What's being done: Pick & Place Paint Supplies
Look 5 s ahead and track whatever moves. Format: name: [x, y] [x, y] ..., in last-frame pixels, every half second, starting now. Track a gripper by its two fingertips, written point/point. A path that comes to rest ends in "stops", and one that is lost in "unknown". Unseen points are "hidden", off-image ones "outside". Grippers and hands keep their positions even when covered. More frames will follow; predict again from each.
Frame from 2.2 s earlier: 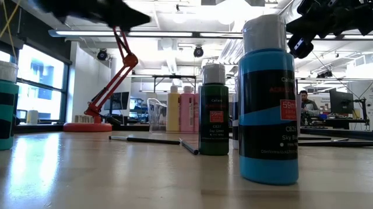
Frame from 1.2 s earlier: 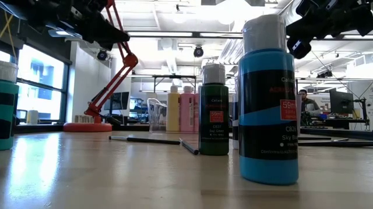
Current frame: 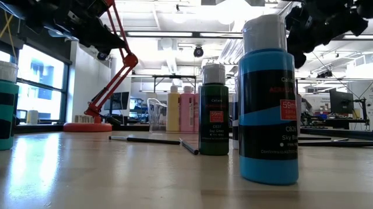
black paintbrush: [298, 138] [298, 138] [298, 138] [298, 138] [298, 138] [298, 138] [298, 138] [299, 138] [301, 138] [302, 135] [281, 123]
robot's right gripper: [269, 55]/[269, 55] [271, 69]/[271, 69] [276, 104]/[276, 104] [267, 112]/[267, 112] [273, 122]/[270, 123] [277, 129]/[274, 130] [281, 141]/[278, 141] [279, 142]/[277, 142] [278, 142]/[277, 142] [278, 142]/[278, 142] [274, 126]/[274, 126]

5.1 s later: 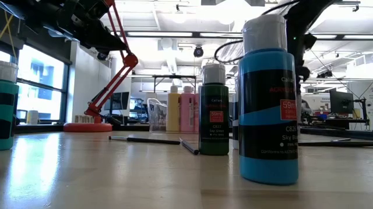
robot's right gripper: [274, 121]/[274, 121] [257, 77]/[257, 77] [259, 48]/[259, 48] [267, 42]/[267, 42] [270, 60]/[270, 60] [276, 71]/[276, 71] [279, 83]/[279, 83] [278, 87]/[278, 87] [274, 87]/[280, 86] [266, 49]/[272, 48] [254, 28]/[256, 29]

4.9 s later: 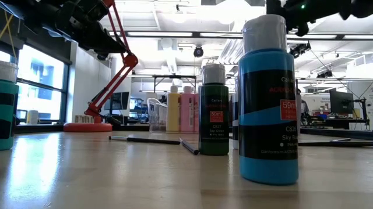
robot's left gripper: [125, 51]/[125, 50] [124, 52]/[124, 52] [124, 53]/[123, 52] [124, 53]/[123, 52] [124, 53]/[123, 52] [124, 52]/[123, 52] [124, 52]/[124, 52] [124, 52]/[124, 52] [124, 52]/[124, 52] [122, 55]/[122, 55] [120, 58]/[120, 57]
robot's right gripper: [256, 27]/[259, 28] [251, 38]/[252, 40] [255, 44]/[255, 47] [255, 45]/[255, 48] [257, 50]/[257, 52] [271, 49]/[270, 51] [270, 49]/[270, 49] [299, 100]/[299, 100] [312, 112]/[312, 112] [320, 119]/[320, 119] [332, 126]/[332, 126]

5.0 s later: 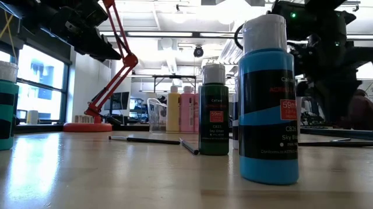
black paintbrush: [333, 141] [333, 141] [333, 141] [332, 141] [330, 142] [314, 133] [298, 108] hidden hidden hidden hidden
robot's left gripper: [120, 58]/[120, 57] [121, 58]/[120, 58] [121, 58]/[120, 58] [121, 58]/[120, 58] [120, 59]/[119, 59] [120, 59]/[119, 59] [120, 59]/[119, 59] [118, 61]/[118, 60] [116, 64]/[115, 64] stops
robot's right gripper: [332, 126]/[332, 126] [326, 131]/[326, 131] [327, 133]/[321, 132] [331, 147]/[327, 146] [329, 147]/[328, 147] [315, 136]/[315, 136] [282, 104]/[282, 104] [247, 69]/[247, 69] [253, 45]/[253, 45] [256, 47]/[256, 47] [264, 60]/[264, 60]

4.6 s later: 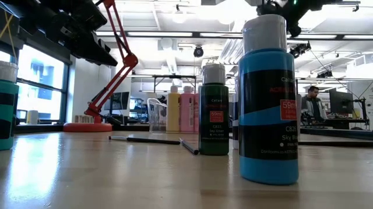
robot's right gripper: [256, 51]/[256, 51] [265, 60]/[265, 60] [270, 68]/[270, 68] [277, 80]/[277, 80] [277, 84]/[278, 84] [275, 84]/[280, 83] [266, 61]/[271, 61] [246, 30]/[246, 31] [250, 43]/[250, 44] [256, 66]/[256, 66] [254, 64]/[254, 64]

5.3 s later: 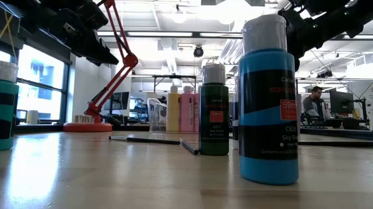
robot's left gripper: [117, 62]/[117, 62] [117, 62]/[117, 62] [117, 63]/[117, 62] [117, 74]/[117, 74] [123, 70]/[122, 70] [120, 59]/[119, 59] [88, 18]/[88, 18] outside outside [3, 21]/outside [20, 50]/outside
robot's right gripper: [254, 64]/[254, 64] [254, 64]/[254, 64] [254, 64]/[254, 64] [252, 57]/[252, 57] stops

